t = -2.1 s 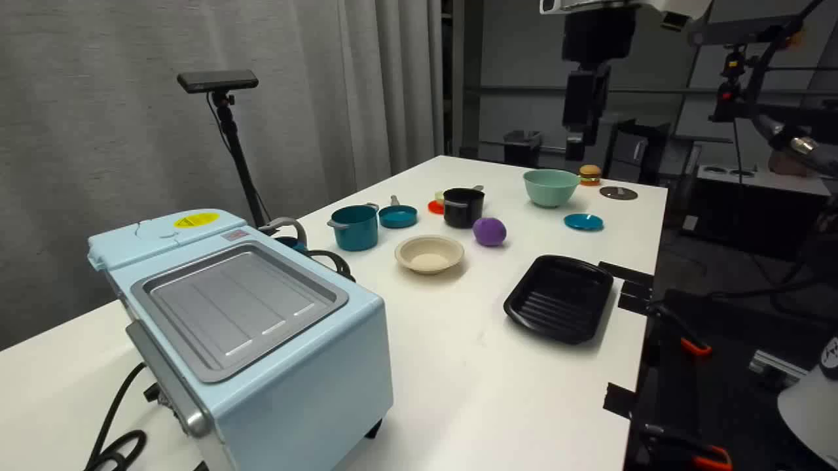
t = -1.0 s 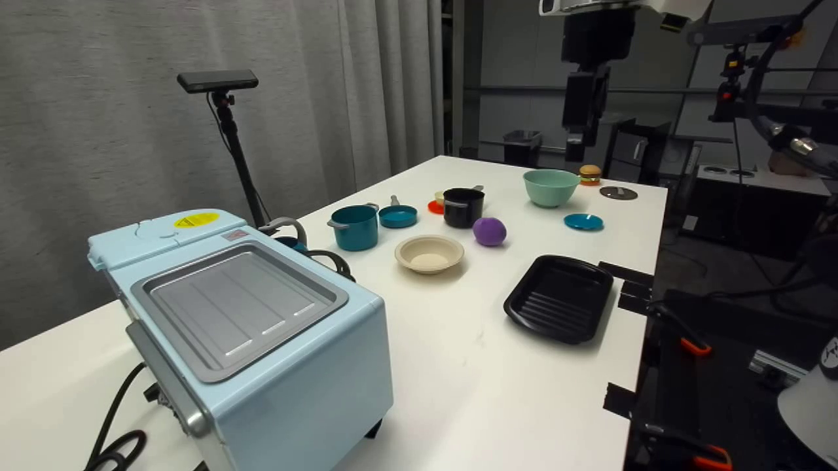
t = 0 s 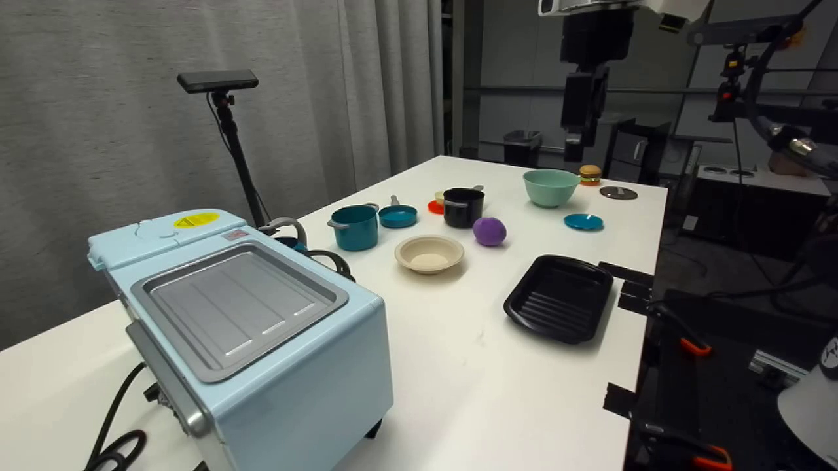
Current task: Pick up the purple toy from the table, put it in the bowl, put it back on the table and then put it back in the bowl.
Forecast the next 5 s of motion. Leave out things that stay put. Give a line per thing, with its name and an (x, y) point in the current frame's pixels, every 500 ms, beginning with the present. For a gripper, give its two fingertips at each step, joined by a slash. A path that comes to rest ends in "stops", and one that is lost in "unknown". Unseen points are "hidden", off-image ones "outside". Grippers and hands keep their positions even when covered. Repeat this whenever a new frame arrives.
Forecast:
purple plush toy: (490, 232) (490, 232) (490, 232) (490, 232) (490, 232) (491, 231) (495, 230) (494, 228) (484, 220) (445, 183) (434, 201)
gripper: (585, 144)/(573, 159) (548, 141)/(529, 153) (511, 167)/(489, 181) (493, 185)/(470, 198) (489, 211)/(467, 227) (494, 220)/(472, 238) (501, 219)/(479, 238) (505, 225)/(492, 237) (489, 215)/(483, 220) (452, 179)/(446, 183) (425, 190)/(418, 194)

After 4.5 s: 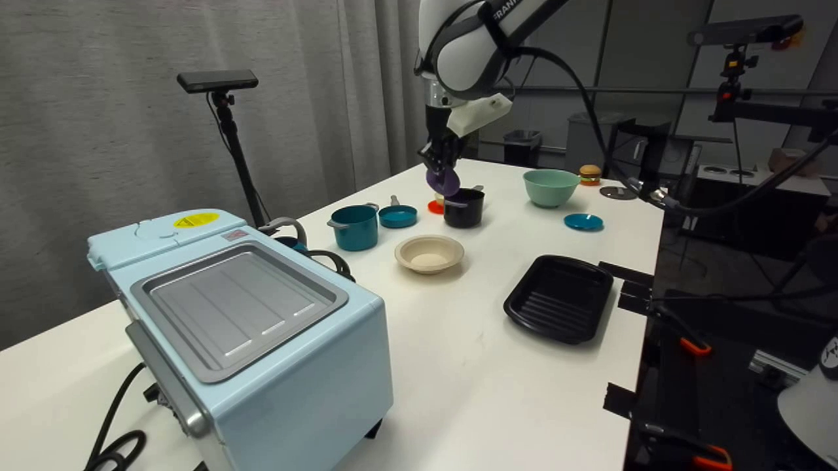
purple plush toy: (443, 181) (434, 202) (427, 226) (427, 248) (425, 255) (424, 255) (423, 254) (423, 254) (423, 254) (423, 254) (420, 249)
gripper: (450, 177)/(443, 181) (425, 192)/(418, 196) (433, 222)/(427, 227) (431, 244)/(426, 249) (433, 248)/(421, 261) (429, 230)/(407, 252) (426, 214)/(402, 236) (434, 222)/(411, 244) (442, 234)/(420, 256) (439, 248)/(423, 265) (429, 248)/(422, 256)

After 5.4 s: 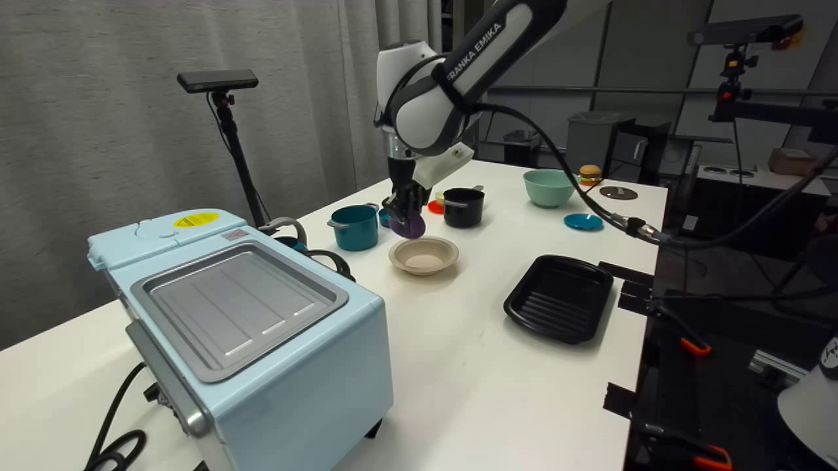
purple plush toy: (407, 225) (423, 187) (467, 184) (494, 214) (496, 233) (496, 251) (496, 267) stops
gripper: (415, 225)/(408, 230) (429, 187)/(422, 191) (474, 184)/(468, 188) (502, 214)/(497, 218) (503, 245)/(499, 251) (505, 265)/(502, 272) (505, 257)/(497, 276) (505, 233)/(493, 257) (508, 216)/(497, 238) (509, 222)/(498, 245) (505, 238)/(496, 263)

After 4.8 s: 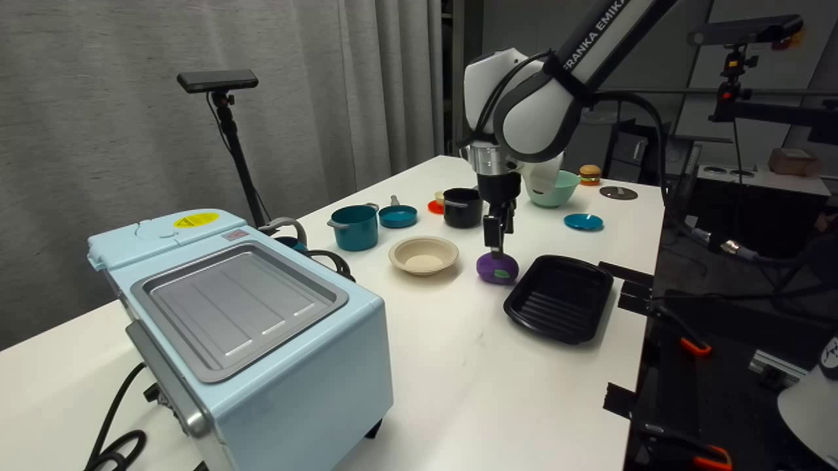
purple plush toy: (498, 268) (498, 268) (495, 267) (482, 255) (447, 217) (422, 205) (426, 241) (427, 250) (428, 254) stops
gripper: (507, 232)/(498, 256) (499, 246)/(489, 272) (491, 262)/(486, 277) (481, 255)/(479, 261) (444, 214)/(441, 218) (418, 196)/(414, 200) (423, 237)/(420, 241) (424, 257)/(421, 261) (427, 245)/(415, 263) (427, 217)/(408, 240) (431, 211)/(412, 234)

